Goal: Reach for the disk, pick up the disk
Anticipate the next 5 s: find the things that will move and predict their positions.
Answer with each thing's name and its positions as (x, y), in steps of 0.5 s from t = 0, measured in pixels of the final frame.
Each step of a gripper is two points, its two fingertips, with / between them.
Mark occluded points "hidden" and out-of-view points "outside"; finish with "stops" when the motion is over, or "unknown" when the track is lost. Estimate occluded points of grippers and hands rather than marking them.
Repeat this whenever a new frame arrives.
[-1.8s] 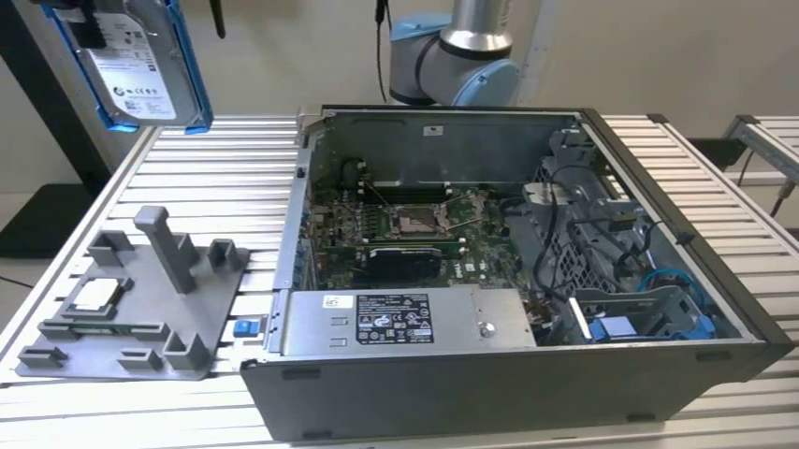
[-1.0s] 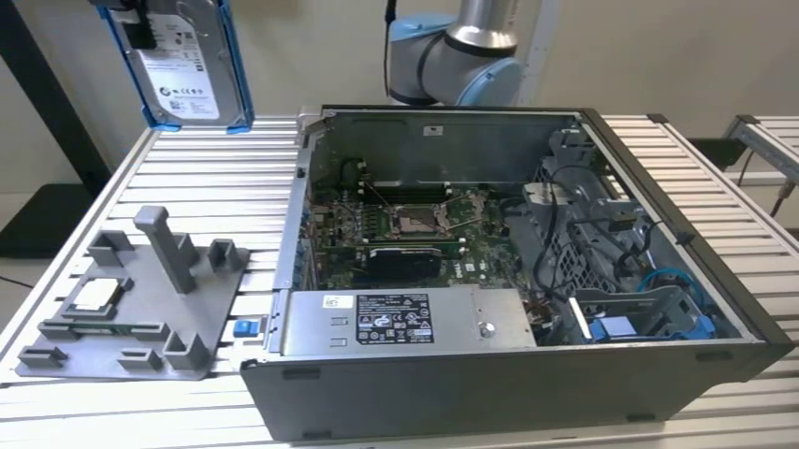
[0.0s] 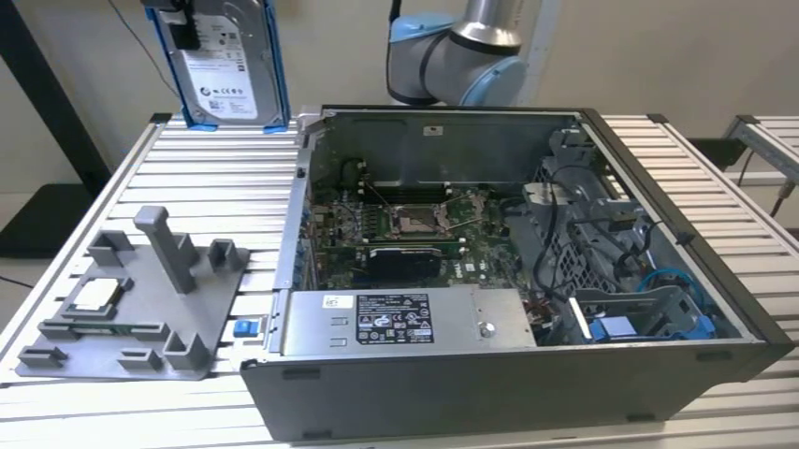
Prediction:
hard disk in blue caddy: (220, 61) (245, 61) (269, 61) (290, 61) (312, 61) (333, 61) (353, 61) (371, 61) (390, 61) (407, 61) (423, 61)
gripper: (202, 44)/(202, 44) (226, 45)/(226, 45) (250, 45)/(250, 45) (273, 45)/(273, 45) (294, 45)/(294, 45) (313, 46)/(313, 46) (332, 46)/(332, 46) (351, 46)/(351, 46) (369, 46)/(369, 46) (385, 46)/(385, 46) (402, 46)/(402, 46)

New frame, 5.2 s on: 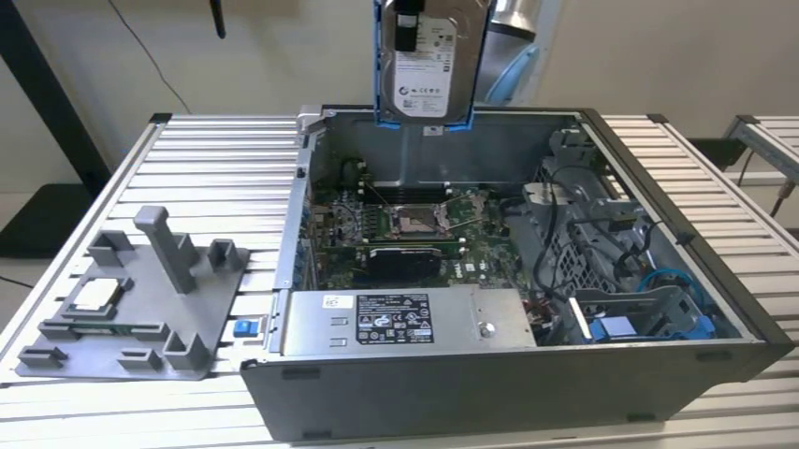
hard disk in blue caddy: (429, 61) (446, 61) (461, 61) (475, 61) (488, 61) (502, 61) (516, 61) (528, 61) (541, 61) (546, 61) (550, 61)
gripper: (409, 46)/(409, 46) (425, 47)/(425, 47) (440, 47)/(440, 47) (455, 47)/(455, 47) (470, 47)/(470, 47) (483, 47)/(483, 47) (496, 47)/(496, 47) (509, 48)/(509, 48) (521, 48)/(521, 48) (527, 48)/(527, 48) (530, 48)/(530, 48)

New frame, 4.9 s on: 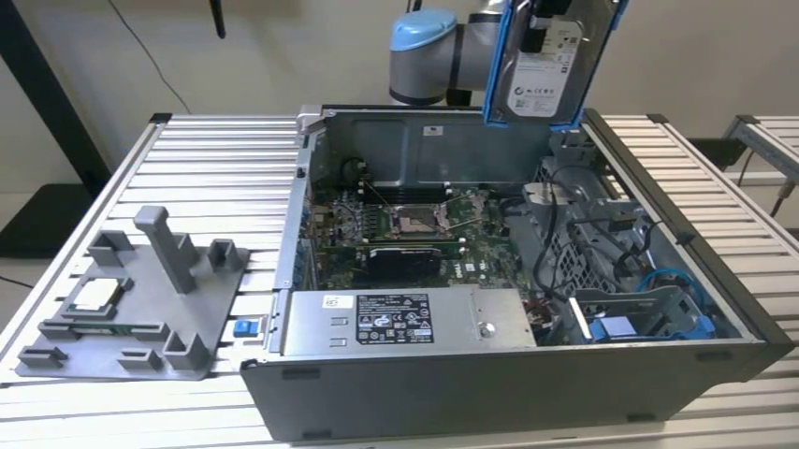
hard disk in blue caddy: (549, 61) (555, 61) (562, 61) (569, 61) (570, 61) (572, 63) (574, 65) (577, 68) (579, 71) (583, 75) (588, 81)
gripper: (529, 48)/(529, 48) (534, 48)/(534, 48) (542, 48)/(542, 48) (549, 48)/(549, 48) (549, 48)/(549, 48) (549, 48)/(549, 48) (550, 49)/(550, 49) (553, 53)/(553, 53) (557, 58)/(557, 58) (561, 63)/(561, 63) (566, 68)/(566, 68)

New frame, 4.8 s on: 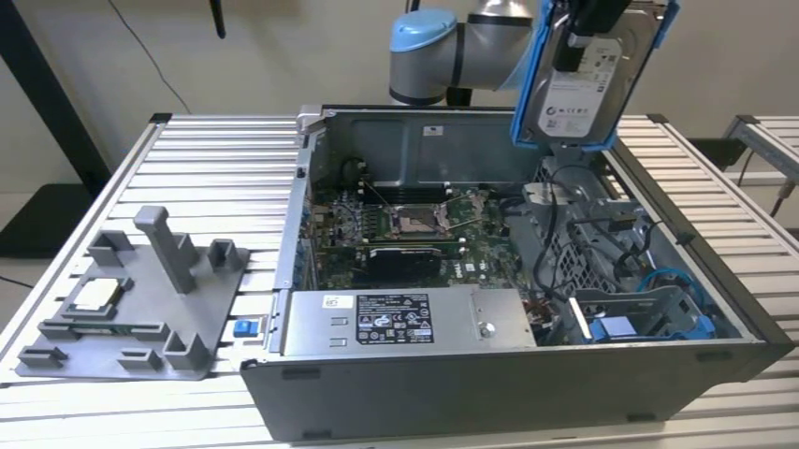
hard disk in blue caddy: (586, 79) (591, 84) (597, 90) (603, 97) (609, 105) (615, 112) (621, 117) (626, 120) (633, 123) (641, 129) (650, 139)
gripper: (564, 66)/(564, 66) (568, 72)/(568, 72) (573, 79)/(573, 79) (579, 86)/(579, 86) (584, 94)/(584, 94) (590, 103)/(590, 103) (596, 112)/(596, 112) (599, 111)/(599, 111) (605, 109)/(605, 109) (613, 118)/(613, 118) (621, 127)/(621, 127)

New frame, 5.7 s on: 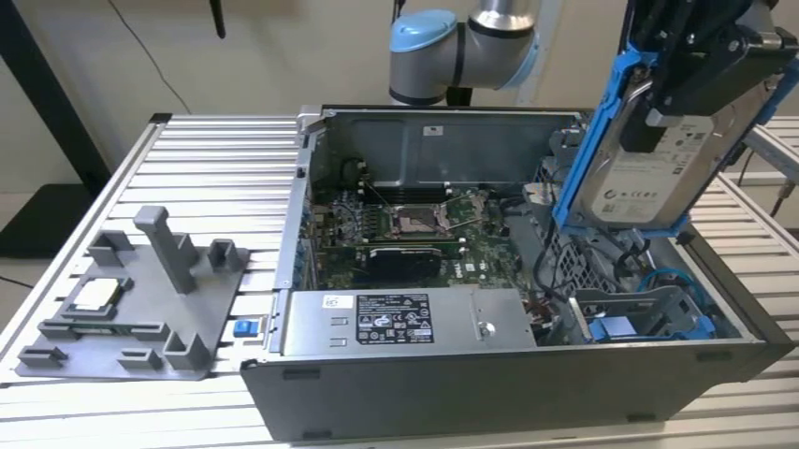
hard disk in blue caddy: (662, 153) (670, 163) (677, 172) (682, 180) (687, 187) (692, 194) (695, 201) (699, 208) (702, 215) (705, 224) (707, 234)
gripper: (633, 143)/(633, 143) (641, 154)/(641, 154) (647, 163)/(647, 163) (652, 170)/(652, 170) (657, 177)/(657, 177) (661, 184)/(661, 184) (665, 190)/(665, 190) (669, 197)/(669, 197) (669, 204)/(669, 204) (677, 214)/(677, 214) (679, 224)/(679, 224)

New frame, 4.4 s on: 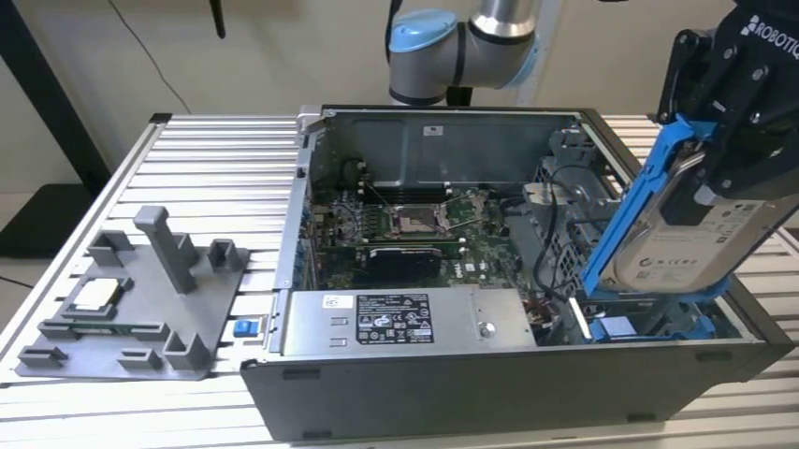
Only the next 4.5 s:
hard disk in blue caddy: (704, 222) (707, 232) (706, 238) (705, 239) (705, 239) (705, 239) (701, 246) (699, 252) (702, 254) (704, 256)
gripper: (675, 212)/(675, 212) (679, 222)/(679, 222) (678, 229)/(678, 229) (677, 229)/(677, 229) (677, 229)/(677, 229) (677, 229)/(677, 229) (672, 235)/(672, 235) (669, 240)/(669, 240) (675, 244)/(675, 244) (676, 245)/(676, 245)

